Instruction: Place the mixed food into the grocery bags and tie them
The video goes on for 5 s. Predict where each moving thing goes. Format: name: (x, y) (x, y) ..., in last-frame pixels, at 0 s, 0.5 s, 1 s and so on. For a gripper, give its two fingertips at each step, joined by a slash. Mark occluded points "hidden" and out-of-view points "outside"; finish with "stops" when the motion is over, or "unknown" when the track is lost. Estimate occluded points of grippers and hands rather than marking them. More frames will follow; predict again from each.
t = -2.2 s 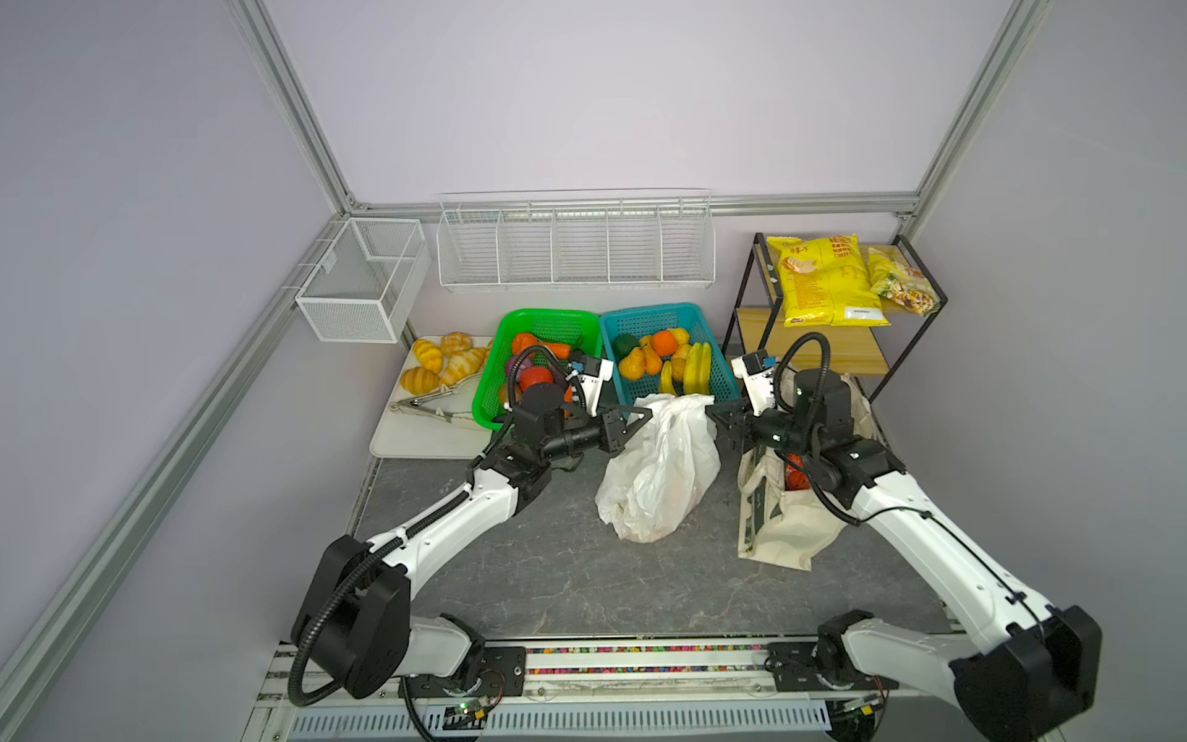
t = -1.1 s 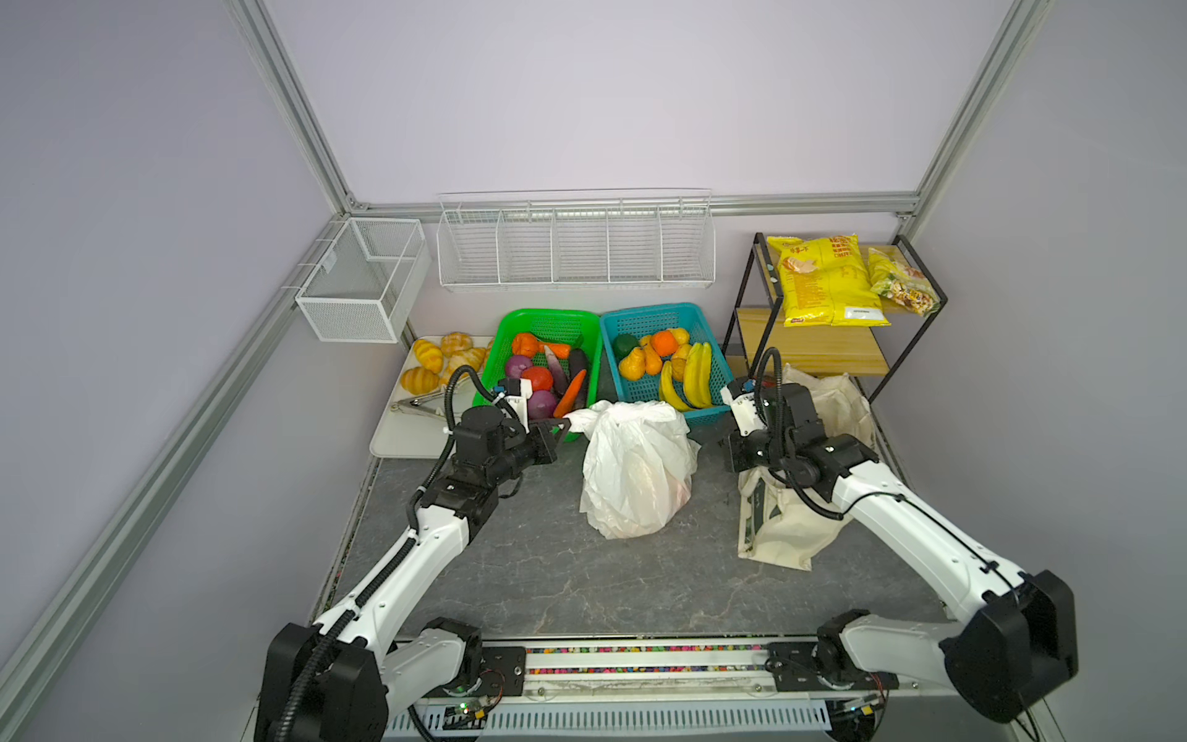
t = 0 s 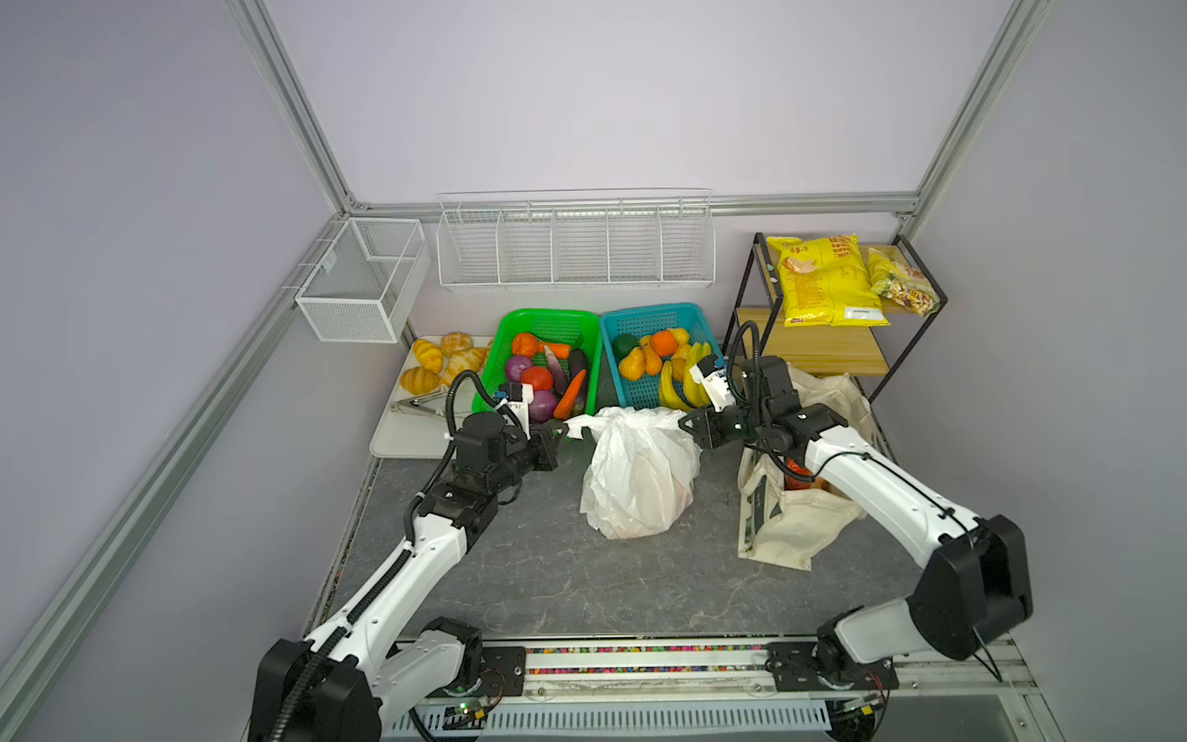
white plastic bag: (638, 471) (655, 475) (660, 479) (657, 479) (644, 481) (627, 485) (627, 491) (641, 475) (678, 423) (714, 372) (773, 369)
robot's left gripper: (563, 427)/(564, 427) (524, 448)/(526, 448) (544, 434)/(565, 428) (596, 439)/(607, 436) (543, 464)/(544, 464) (546, 456)/(568, 451) (522, 446)/(553, 440) (522, 448)/(553, 443) (514, 446)/(545, 440) (540, 435)/(569, 431) (684, 450)/(711, 456)
robot's right gripper: (681, 424)/(683, 423) (724, 438)/(727, 437) (719, 443)/(721, 442) (713, 437)/(715, 437) (733, 435)/(735, 434) (661, 443)/(694, 408) (612, 461)/(622, 422) (605, 481)/(608, 454) (618, 455)/(618, 453) (721, 339)/(723, 338) (882, 324)/(885, 324)

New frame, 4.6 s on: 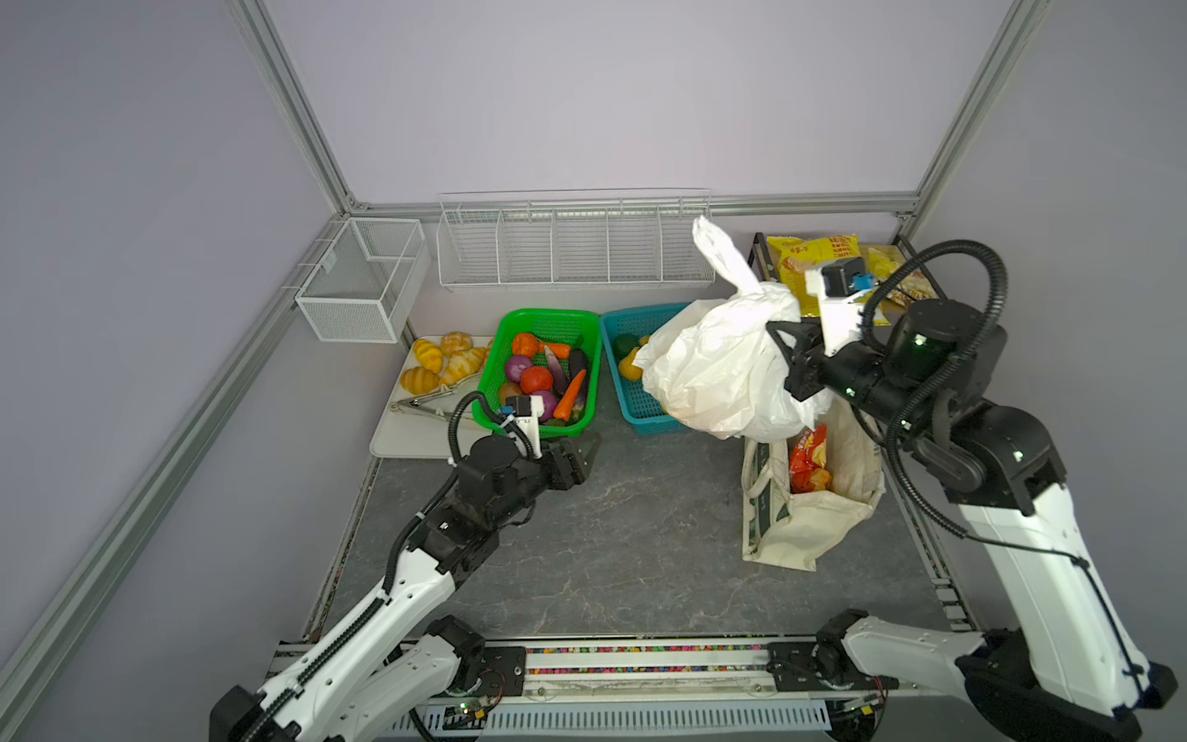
white plastic bag: (733, 362) (787, 372) (842, 382) (796, 399) (729, 404) (713, 411) (701, 433) (703, 437) (710, 441) (716, 443) (717, 450)
beige canvas tote bag: (809, 473) (809, 473) (809, 473) (775, 487) (723, 492) stops
red snack packet: (809, 460) (809, 460) (809, 460) (776, 471) (723, 477) (720, 480) hidden hidden hidden hidden hidden
robot's left gripper: (568, 438)/(598, 436) (718, 452)/(745, 458) (779, 453)/(788, 454) (741, 459)/(743, 460) (675, 461)/(676, 461) (670, 459)/(671, 459) stops
robot's right gripper: (768, 323)/(770, 322) (892, 329)/(896, 328) (885, 337)/(889, 336) (821, 352)/(824, 351) (735, 363)/(737, 362) (714, 376)/(716, 375) (704, 417)/(706, 416) (714, 439)/(716, 438) (739, 452)/(759, 444) (688, 420)/(714, 404) (705, 458)/(720, 453)

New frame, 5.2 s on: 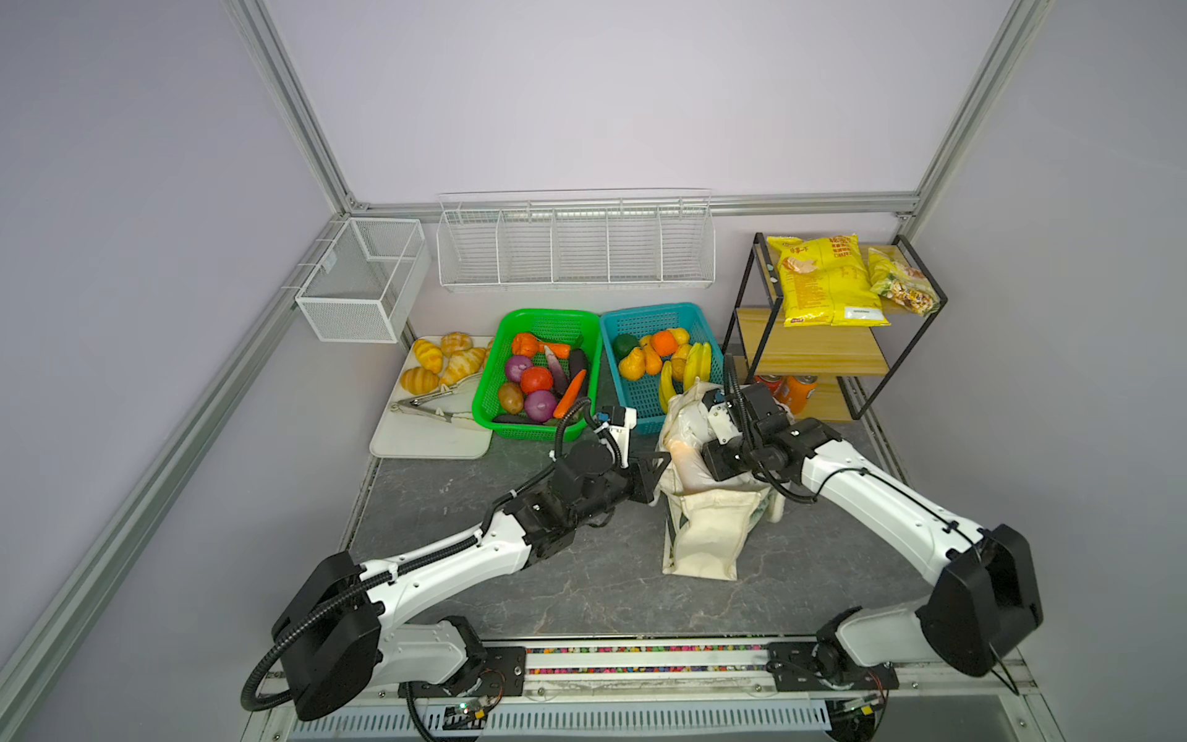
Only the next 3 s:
robot's left gripper: (667, 455)/(668, 455) (667, 455)/(668, 455) (667, 455)/(668, 455) (655, 445)/(674, 448) (557, 407)/(592, 407) (440, 443)/(489, 427) (445, 447)/(491, 437)
robot's right gripper: (701, 462)/(716, 456) (699, 423)/(725, 410) (687, 438)/(700, 432) (714, 416)/(753, 400) (844, 409)/(896, 422) (802, 451)/(845, 458) (788, 453)/(828, 459)

